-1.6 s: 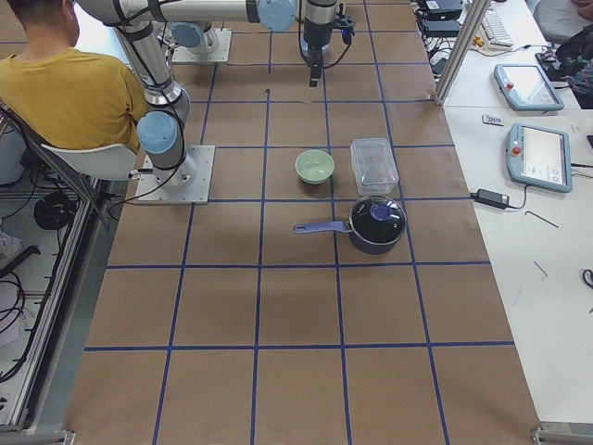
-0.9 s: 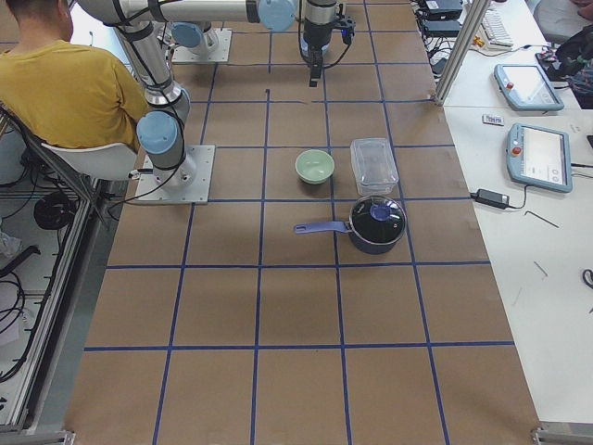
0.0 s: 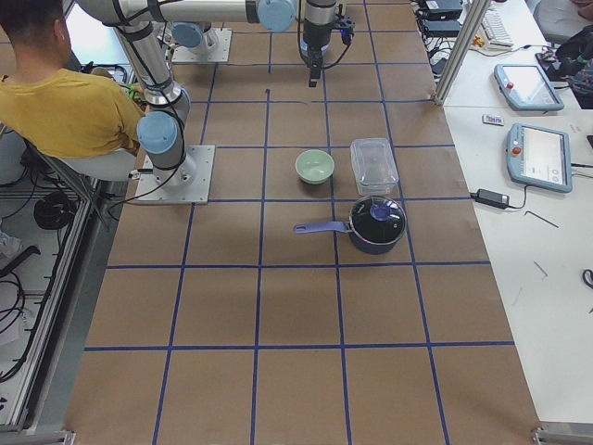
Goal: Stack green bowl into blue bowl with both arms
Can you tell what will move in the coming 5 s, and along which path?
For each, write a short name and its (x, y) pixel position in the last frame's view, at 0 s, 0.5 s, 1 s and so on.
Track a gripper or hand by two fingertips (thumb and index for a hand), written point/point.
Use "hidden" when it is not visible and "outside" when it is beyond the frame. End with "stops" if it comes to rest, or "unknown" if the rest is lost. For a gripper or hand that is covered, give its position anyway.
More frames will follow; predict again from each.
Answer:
person's right hand: outside outside (80, 63)/(74, 57) (73, 63)/(69, 55) (67, 63)/(64, 53) stops
robot's left gripper: outside outside outside outside outside outside outside outside outside outside outside/(322, 3)

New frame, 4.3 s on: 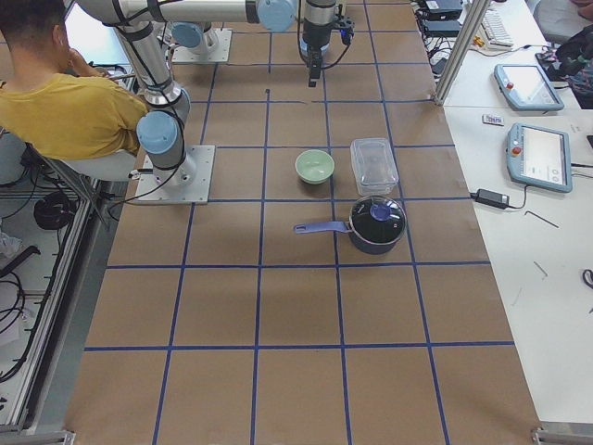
green bowl: (314, 167) (314, 167) (314, 167) (314, 167) (314, 167) (314, 167) (314, 167) (313, 168) (315, 163) (324, 143) (326, 117)
blue bowl: (315, 48) (315, 48) (315, 48) (316, 48) (318, 47) (319, 46) (319, 60) hidden hidden (312, 95) (312, 95)
person's right hand: (69, 63)/(66, 53) (68, 63)/(65, 53) (68, 63)/(65, 53) (74, 66)/(73, 57) (83, 70)/(84, 62) (92, 74)/(95, 67) (94, 74)/(96, 68) (95, 72)/(102, 66) (97, 71)/(107, 65) (95, 72)/(103, 67) (92, 73)/(100, 68)
robot's left gripper: outside outside (320, 5)/(320, 16) (316, 22)/(315, 32) (314, 34)/(314, 40) (316, 38)/(316, 38) (318, 49)/(318, 49) (310, 72)/(310, 72) (308, 83)/(308, 83) (316, 69)/(317, 75) (328, 21)/(328, 34)
robot's right gripper: (310, 69)/(312, 87) (311, 70)/(312, 88) (314, 84)/(314, 102) (320, 111)/(319, 129) (318, 131)/(320, 150) (310, 143)/(312, 161) (306, 147)/(308, 163) (307, 157)/(307, 158) (314, 153)/(314, 154) (323, 136)/(323, 137) (331, 100)/(331, 101)

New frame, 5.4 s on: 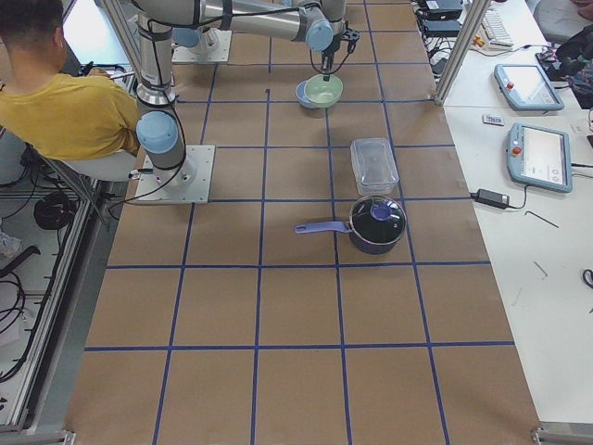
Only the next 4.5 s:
green bowl: (323, 91) (318, 88) (312, 86) stops
person's right hand: (91, 73)/(96, 69) (89, 73)/(96, 69) (88, 73)/(95, 69) (91, 73)/(98, 68) (96, 73)/(104, 67) (101, 72)/(109, 67) (104, 72)/(115, 66) (107, 72)/(119, 66) stops
robot's right gripper: (326, 80)/(326, 81) (322, 74)/(322, 75) (316, 76)/(316, 76) (319, 75)/(317, 78) (337, 70)/(330, 83) (340, 67)/(337, 84) (324, 75)/(326, 92) (317, 77)/(318, 95) stops

